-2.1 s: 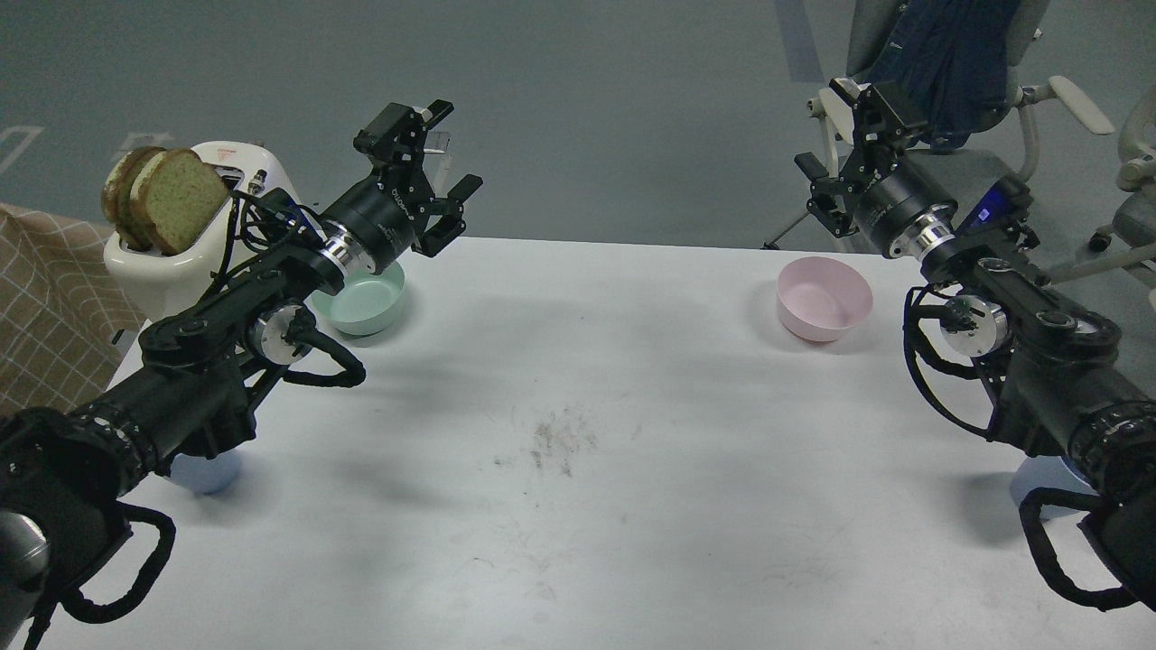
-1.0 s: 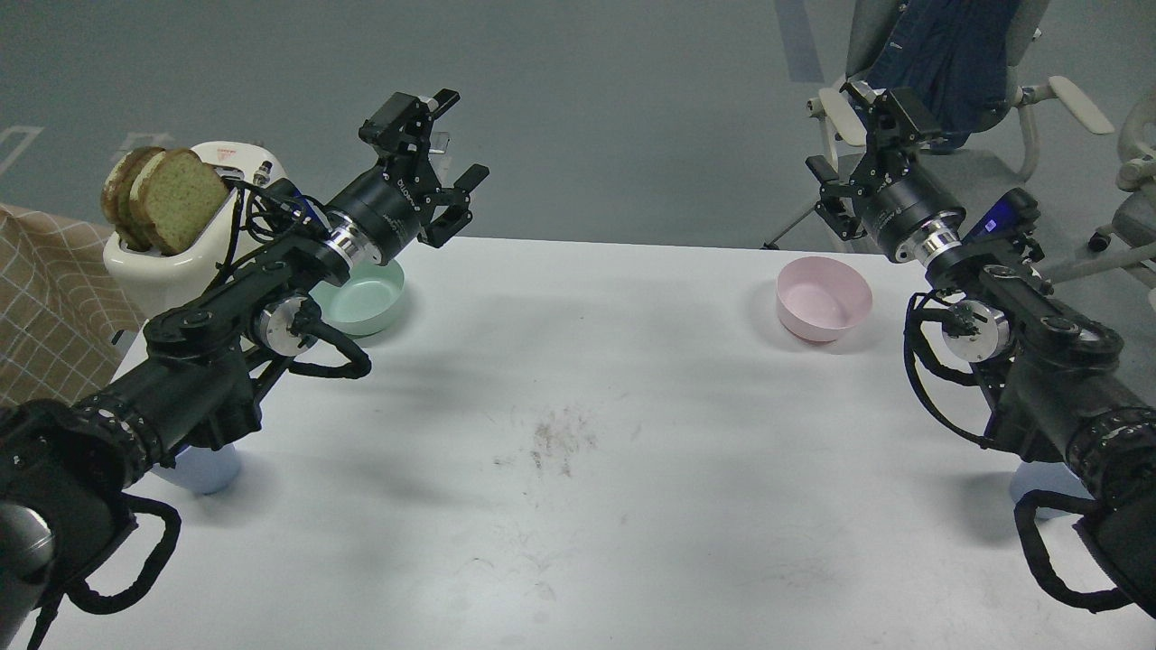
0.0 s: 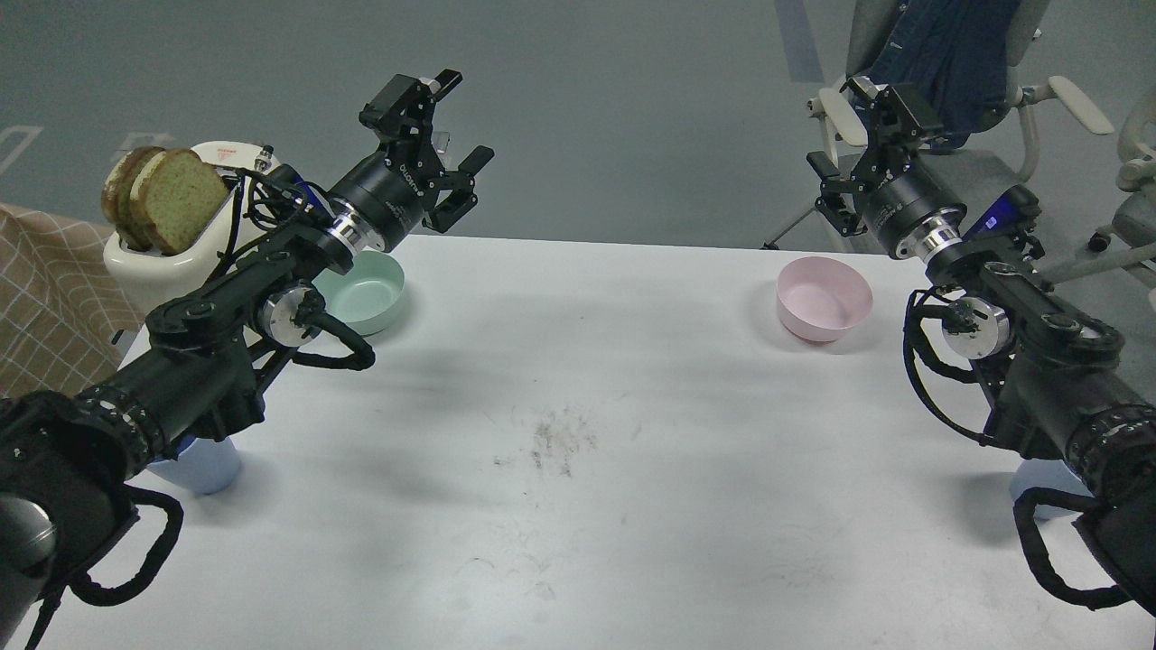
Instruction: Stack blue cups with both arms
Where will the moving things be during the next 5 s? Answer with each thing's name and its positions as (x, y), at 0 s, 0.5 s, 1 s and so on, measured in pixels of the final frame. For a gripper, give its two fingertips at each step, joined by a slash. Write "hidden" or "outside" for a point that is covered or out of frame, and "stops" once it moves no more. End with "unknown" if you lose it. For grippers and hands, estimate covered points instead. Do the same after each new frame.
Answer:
blue cup: (182, 442) (182, 442) (182, 442) (182, 442) (182, 442) (182, 443) (186, 419) (287, 321) (495, 331) (603, 394) (608, 408)
robot's left gripper: (451, 76)/(485, 146) (456, 48)/(489, 122) (359, 100)/(341, 141) (233, 343)/(175, 316) (182, 396)/(123, 371) (156, 420)/(146, 416) (151, 416)/(151, 416) (233, 257)/(233, 257) (516, 292)/(516, 292) (612, 367)/(612, 367) (618, 409)/(604, 367)
robot's right gripper: (853, 87)/(813, 155) (853, 82)/(813, 151) (873, 74)/(831, 143) (873, 74)/(831, 143) (873, 77)/(831, 146) (868, 76)/(826, 146) (868, 77)/(826, 146) (872, 8)/(826, 85) outside outside outside

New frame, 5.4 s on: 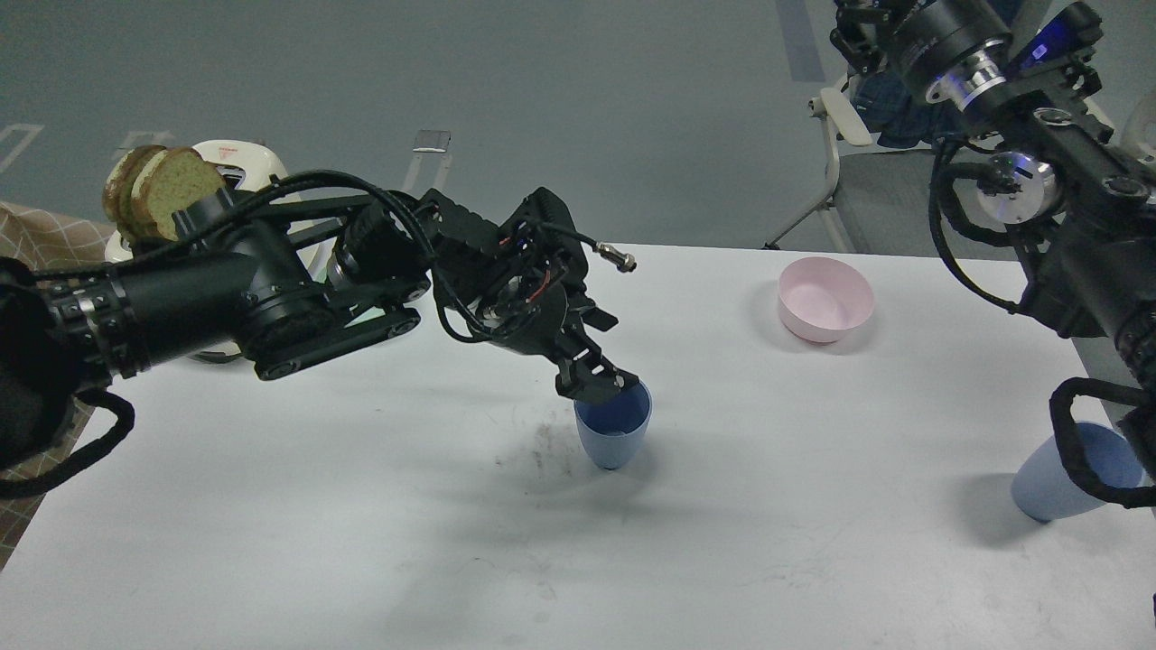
blue cup: (1075, 469) (1075, 469) (1075, 469) (1075, 469) (1071, 469) (1067, 469) (1063, 367) (896, 238) (692, 283) (633, 349) (622, 366)
robot's left gripper: (630, 395)/(610, 339) (659, 103)/(617, 113) (576, 17)/(565, 78) (585, 44)/(574, 103) (587, 48)/(575, 106) (585, 52)/(573, 110) (584, 51)/(572, 109) (580, 50)/(568, 108) (580, 42)/(567, 100) (577, 38)/(565, 97) (564, 32)/(553, 91)
robot's right gripper: outside outside/(1003, 27) outside outside (1131, 446)/outside (1111, 469)/(1111, 469) (1112, 411)/(1112, 411) (937, 213)/(937, 213) (696, 262)/(696, 262) (642, 317)/(642, 317) (635, 334)/(635, 334)

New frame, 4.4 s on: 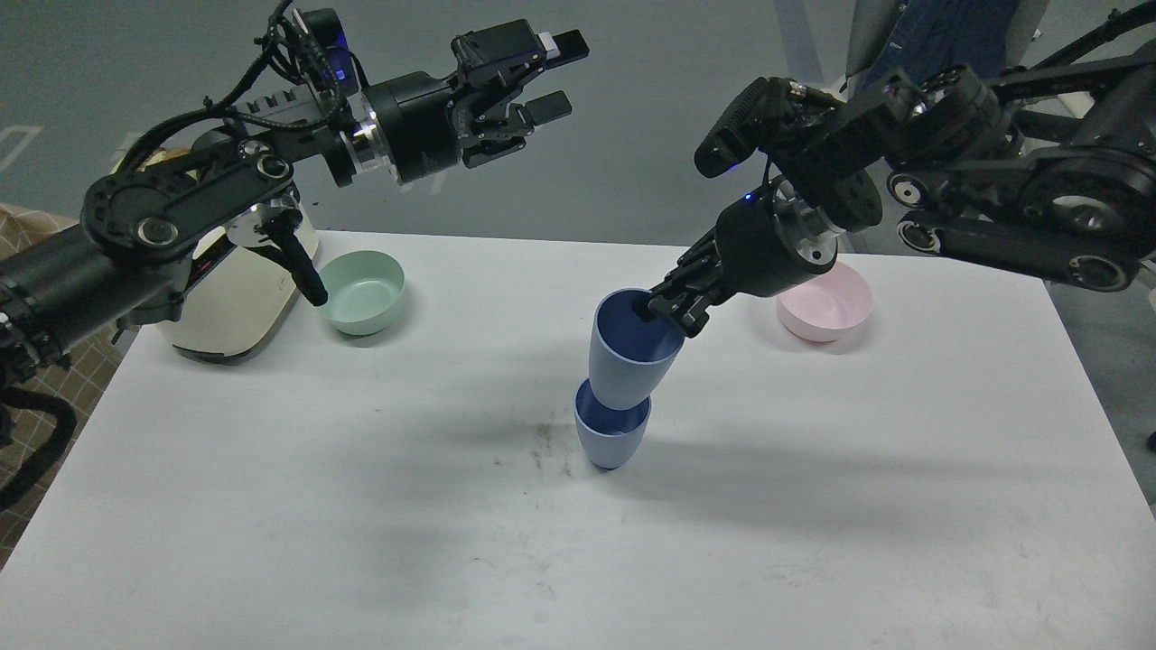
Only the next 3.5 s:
blue cup: (634, 347) (623, 364) (620, 371) (618, 376) (615, 395) stops
robot's left gripper: (578, 39)/(566, 97) (564, 32)/(553, 91) (556, 25)/(546, 85) (549, 21)/(540, 81) (548, 22)/(539, 82) (544, 20)/(535, 81) outside/(486, 65) (429, 45)/(455, 119)
robot's right gripper: (650, 313)/(650, 313) (636, 335)/(636, 335) (638, 331)/(638, 331) (633, 342)/(633, 342) (626, 357)/(639, 336) (616, 279)/(659, 242) outside/(786, 33) (846, 9)/(806, 85)

